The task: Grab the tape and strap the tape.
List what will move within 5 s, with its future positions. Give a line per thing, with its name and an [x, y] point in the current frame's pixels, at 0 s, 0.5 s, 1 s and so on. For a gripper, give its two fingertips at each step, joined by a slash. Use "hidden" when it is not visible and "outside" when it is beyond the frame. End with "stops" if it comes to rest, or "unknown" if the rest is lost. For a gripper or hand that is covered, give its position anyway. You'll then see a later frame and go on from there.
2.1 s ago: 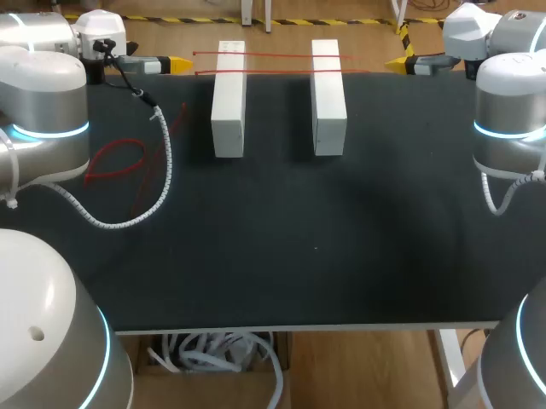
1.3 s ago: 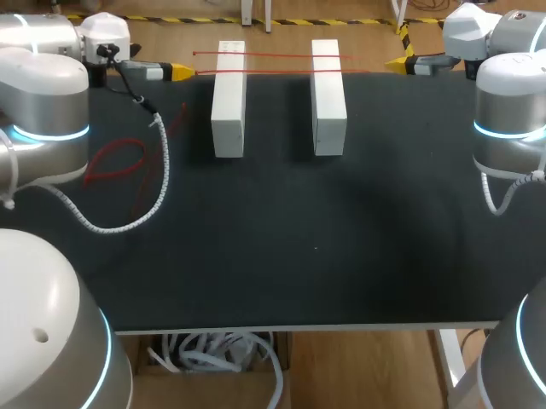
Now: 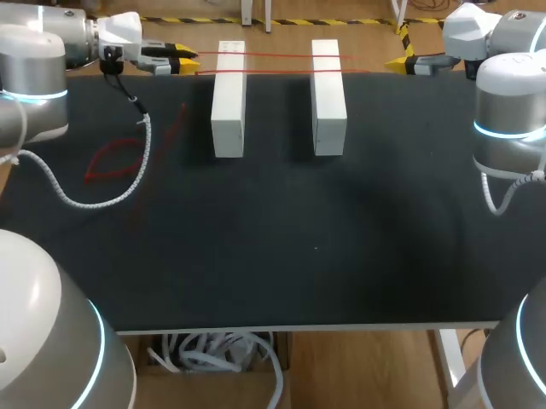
left gripper: [200, 65]/[199, 55] [203, 72]/[200, 57] [203, 78]/[201, 62] [199, 81]/[197, 67] [198, 79]/[196, 66] [202, 79]/[201, 67] [204, 79]/[203, 67] [203, 77]/[203, 67] stops

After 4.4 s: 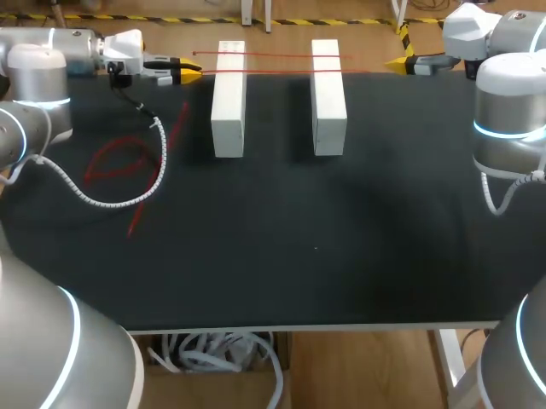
red zip tie: [282, 72] [282, 72] [282, 71] [282, 71] [282, 71] [284, 74] hidden hidden hidden [334, 13] [343, 18]
left gripper: [202, 75]/[202, 67] [206, 74]/[205, 66] [205, 74]/[204, 67] [204, 74]/[204, 69] [204, 73]/[204, 71] [204, 55]/[204, 53] outside outside outside [261, 0]/[261, 0] [273, 0]/[273, 0]

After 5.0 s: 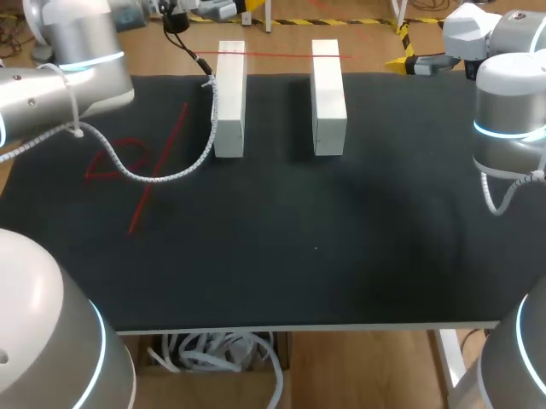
right gripper: [385, 65]/[390, 66] [385, 65]/[390, 66] [385, 65]/[390, 66] [385, 65]/[390, 66] [385, 65]/[390, 66] [385, 65]/[390, 66] [385, 63]/[392, 65] [381, 49]/[401, 58] [381, 23]/[420, 50] [390, 11]/[440, 55] [392, 11]/[436, 63]

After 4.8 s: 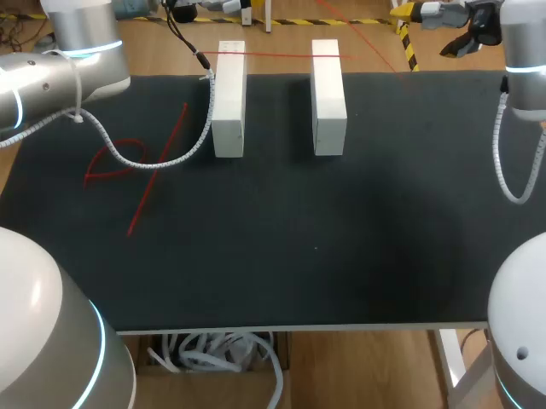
right gripper: [390, 12]/[440, 55] [395, 9]/[429, 77] [400, 9]/[408, 88] [400, 7]/[404, 87] [395, 8]/[396, 87] [395, 7]/[388, 87] [398, 7]/[387, 80] [394, 23]/[388, 65] [395, 33]/[391, 62] [398, 36]/[396, 66] [398, 33]/[396, 64]

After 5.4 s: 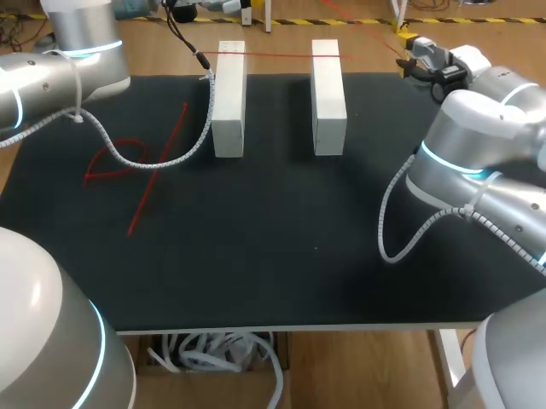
red zip tie: [349, 16] [349, 20] [346, 36] [344, 39] [342, 41] [342, 40] [341, 40] [341, 47] [342, 53] stops
right gripper: [398, 34]/[396, 61] [397, 38]/[395, 58] [397, 49]/[396, 52] [394, 50]/[393, 52] [391, 46]/[390, 49] [394, 42]/[393, 44] stops

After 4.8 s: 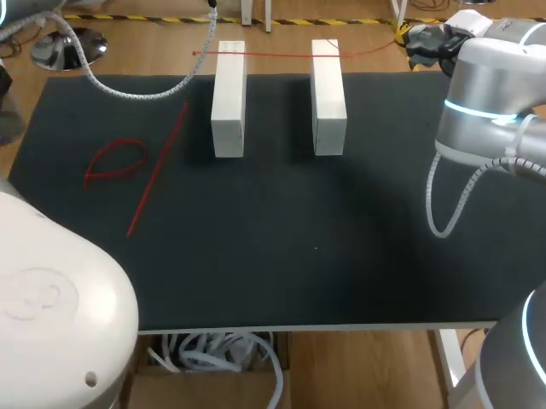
red zip tie: [342, 51] [338, 56] [337, 61] [336, 62] [336, 62] [336, 62] [337, 63] [339, 62] [341, 62] [341, 62] [346, 60]

